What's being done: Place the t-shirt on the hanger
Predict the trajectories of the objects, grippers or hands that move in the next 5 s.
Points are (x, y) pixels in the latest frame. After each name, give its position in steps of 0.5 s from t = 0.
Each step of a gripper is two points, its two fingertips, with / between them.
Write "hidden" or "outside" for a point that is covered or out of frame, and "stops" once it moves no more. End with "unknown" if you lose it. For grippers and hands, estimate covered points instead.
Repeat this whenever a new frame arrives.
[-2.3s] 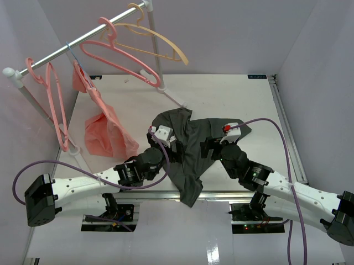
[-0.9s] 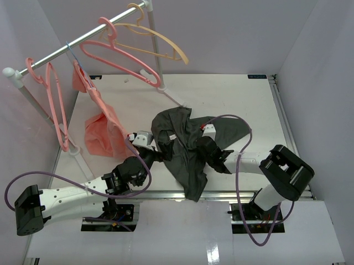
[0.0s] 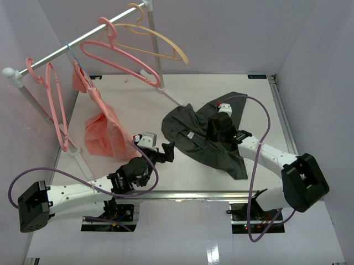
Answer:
dark grey t-shirt: (210, 134) (210, 134) (210, 134) (214, 133) (215, 132) (216, 132) (217, 133) (220, 134) stops
robot's left gripper: (155, 137)/(173, 141) (155, 137)/(173, 141) (155, 137)/(174, 141) (159, 136)/(174, 140) (178, 140)/(193, 147) (181, 133)/(197, 139) (187, 130)/(200, 136) (194, 130)/(194, 130) stops
robot's right gripper: (207, 132)/(215, 133) (206, 144)/(213, 145) (207, 142)/(209, 142) (218, 134)/(218, 134) (220, 138)/(220, 138) (218, 139)/(218, 139) (218, 139)/(218, 139) (218, 136)/(222, 135) (207, 138)/(219, 136) (206, 146)/(216, 144) (207, 146)/(215, 145)

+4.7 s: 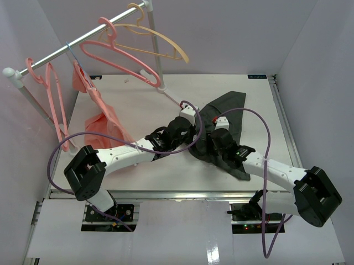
dark grey t-shirt: (221, 134) (221, 134) (219, 133) (216, 132) (212, 134) stops
pink plastic hanger: (118, 57) (118, 57) (118, 57) (118, 57) (118, 57) (118, 57) (116, 57) (111, 52) (110, 50) (110, 51) (114, 60)
robot's left gripper: (195, 131)/(195, 131) (195, 129)/(195, 129) (185, 127)/(185, 127) (182, 137)/(183, 137) (178, 116)/(191, 117) (157, 89)/(167, 84) (142, 88)/(155, 79) (120, 80)/(132, 71) (122, 76)/(127, 72) (120, 69)/(121, 68) (120, 77)/(121, 77)
robot's right gripper: (207, 146)/(216, 144) (209, 146)/(214, 145) (223, 127)/(224, 127) (220, 139)/(221, 139) (217, 139)/(217, 139) stops

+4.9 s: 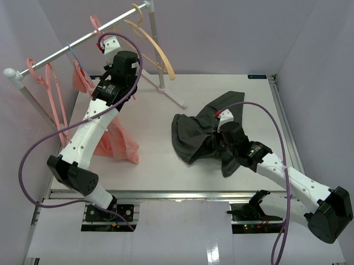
dark grey t-shirt: (212, 134) (212, 134) (212, 134) (212, 134) (213, 132) (214, 132) (215, 132) (215, 131) (216, 130) (217, 129) (219, 127)
pink plastic hanger: (113, 56) (118, 68) (121, 77) (144, 112) (166, 140) (171, 142) (175, 144) (178, 143) (180, 143) (180, 141) (185, 146)
yellow plastic hanger: (146, 42) (142, 45) (140, 46) (143, 45) (145, 40) (143, 38) (142, 36) (143, 41) (143, 44) stops
robot's left gripper: (122, 72)/(123, 72) (122, 86)/(123, 86) (122, 93)/(122, 93) (139, 128)/(140, 128) (155, 152)/(155, 152) (156, 156)/(157, 156) (158, 159)/(158, 160) (158, 160)/(158, 161) (161, 159)/(162, 159) (162, 156)/(162, 157) (165, 153)/(165, 153)
robot's right gripper: (215, 140)/(215, 140) (214, 140)/(214, 140) (214, 140)/(214, 140) (218, 139)/(218, 139) (226, 130)/(226, 130) (228, 131)/(228, 131) (228, 127)/(229, 127) (230, 126)/(230, 126) (229, 125)/(229, 125) (227, 122)/(227, 122) (223, 121)/(223, 121)

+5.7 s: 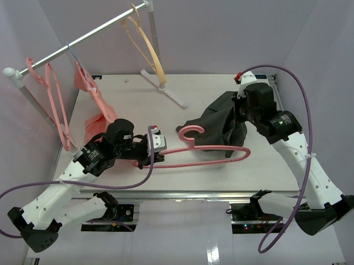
dark grey t-shirt: (220, 125) (220, 127) (220, 127) (220, 127) (221, 128) (221, 127) (220, 125) (220, 126) (222, 127) (222, 132) (222, 137)
pink plastic hanger: (191, 152) (186, 141) (182, 136) (181, 135) (186, 136) (191, 134) (183, 131) (190, 132) (197, 130) (202, 131) (202, 137)
yellow plastic hanger: (144, 44) (145, 42) (144, 39) (142, 36) (142, 37) (143, 38) (144, 39) (145, 41) (145, 43) (143, 45) (139, 46)
robot's left gripper: (165, 158)/(165, 159) (163, 149)/(163, 150) (158, 148)/(158, 149) (157, 148)/(158, 149) (162, 148)/(163, 149) (167, 144)/(167, 145) (159, 143)/(160, 144) (168, 146)/(168, 146) (176, 142)/(177, 143) (183, 143)/(184, 144) (185, 147)/(185, 148)
robot's right gripper: (234, 110)/(234, 110) (231, 114)/(231, 114) (235, 113)/(235, 113) (234, 113)/(234, 113) (232, 113)/(232, 113) (226, 114)/(226, 114) (230, 113)/(231, 113) (226, 112)/(226, 112) (212, 116)/(212, 116) (206, 120)/(209, 119) (206, 124)/(219, 115)

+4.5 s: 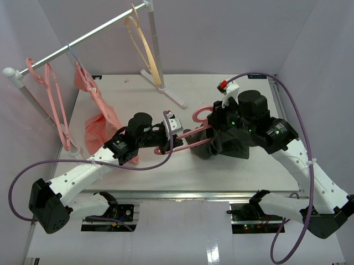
dark grey t-shirt: (222, 132) (222, 137) (225, 142) (229, 154) (229, 158) (227, 160) (226, 164) (224, 168) (225, 162) (225, 158) (226, 157)
pink plastic hanger: (202, 131) (202, 137) (199, 140) (194, 151) (194, 154) (191, 156) (190, 159) (195, 152) (206, 136) (210, 129) (211, 127)
robot's left gripper: (183, 142)/(183, 143) (185, 147)/(185, 147) (183, 148)/(183, 149) (177, 158)/(177, 159) (175, 161)/(175, 162) (174, 163)/(174, 164) (174, 163)/(174, 164) (170, 138)/(175, 149) (173, 125)/(182, 131) (187, 144)/(194, 148) (199, 150)/(205, 154)
robot's right gripper: (206, 120)/(208, 119) (206, 123)/(218, 116) (207, 135)/(215, 114) (207, 143)/(209, 123) (207, 150)/(207, 134) (202, 149)/(203, 141) (199, 152)/(199, 151) (201, 156)/(201, 154) (210, 139)/(211, 138) (214, 132)/(215, 131) (213, 131)/(214, 130)

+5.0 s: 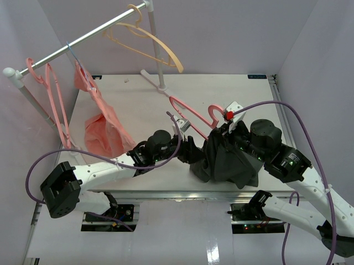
dark grey t-shirt: (226, 157) (226, 157) (226, 158) (218, 153) (205, 150) (209, 150) (212, 150) (212, 146) (210, 155) (210, 161) (211, 162)
pink plastic hanger: (211, 128) (211, 128) (210, 130) (212, 134) (206, 136) (199, 135) (202, 130) (204, 128) (204, 140) (204, 148) (204, 149)
robot's left gripper: (199, 152)/(206, 155) (202, 157)/(208, 161) (200, 158)/(200, 158) (170, 116)/(170, 116) (166, 102)/(166, 102) (178, 110)/(178, 110) (184, 123)/(184, 123) (187, 124)/(196, 133) (161, 106)/(170, 122) (178, 122)/(180, 141) (182, 133)/(181, 151)
robot's right gripper: (213, 131)/(214, 130) (212, 131)/(214, 130) (212, 133)/(213, 132) (216, 137)/(218, 136) (217, 143)/(218, 142) (206, 141)/(207, 139) (207, 134)/(208, 133) (208, 131)/(210, 129) (214, 143)/(215, 142) (208, 151)/(208, 150) (207, 153)/(207, 152)

